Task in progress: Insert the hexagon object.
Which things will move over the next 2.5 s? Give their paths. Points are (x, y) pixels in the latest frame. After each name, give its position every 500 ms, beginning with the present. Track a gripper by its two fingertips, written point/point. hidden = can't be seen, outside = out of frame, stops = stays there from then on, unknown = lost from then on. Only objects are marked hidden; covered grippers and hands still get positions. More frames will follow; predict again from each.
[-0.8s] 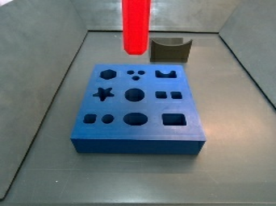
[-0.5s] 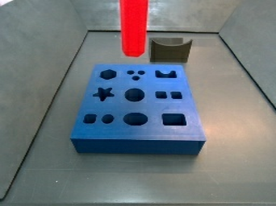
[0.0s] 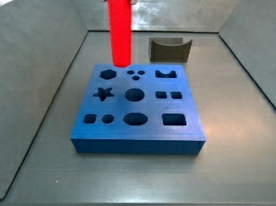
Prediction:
red hexagonal peg: (120, 24) (107, 34) (107, 37) (106, 39) (105, 42) (101, 48)
robot gripper: (106, 1)/(134, 4) (94, 16)/(117, 18) (93, 19)/(116, 22) (92, 22)/(114, 25) (91, 25)/(113, 28) (88, 31)/(109, 35)

